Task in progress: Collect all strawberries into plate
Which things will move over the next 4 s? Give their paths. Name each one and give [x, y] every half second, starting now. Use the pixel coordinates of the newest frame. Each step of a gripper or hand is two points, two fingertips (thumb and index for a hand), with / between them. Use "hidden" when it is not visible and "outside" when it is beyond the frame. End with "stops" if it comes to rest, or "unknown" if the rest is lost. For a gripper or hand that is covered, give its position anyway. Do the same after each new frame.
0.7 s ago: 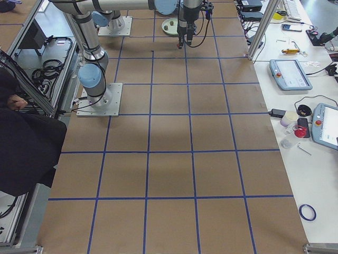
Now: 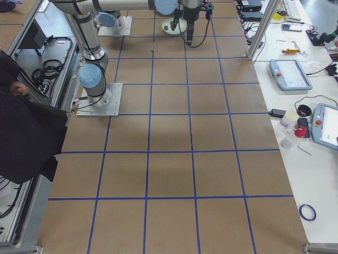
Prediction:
human hand: [25, 87]/[29, 91] [24, 80]/[27, 84] [29, 69]/[32, 72] [38, 54]/[40, 58] [43, 46]/[45, 49] outside outside outside outside
robot's left gripper: [174, 28]/[173, 30] [173, 25]/[173, 28] [180, 13]/[179, 20] outside/[184, 1] outside outside outside outside outside

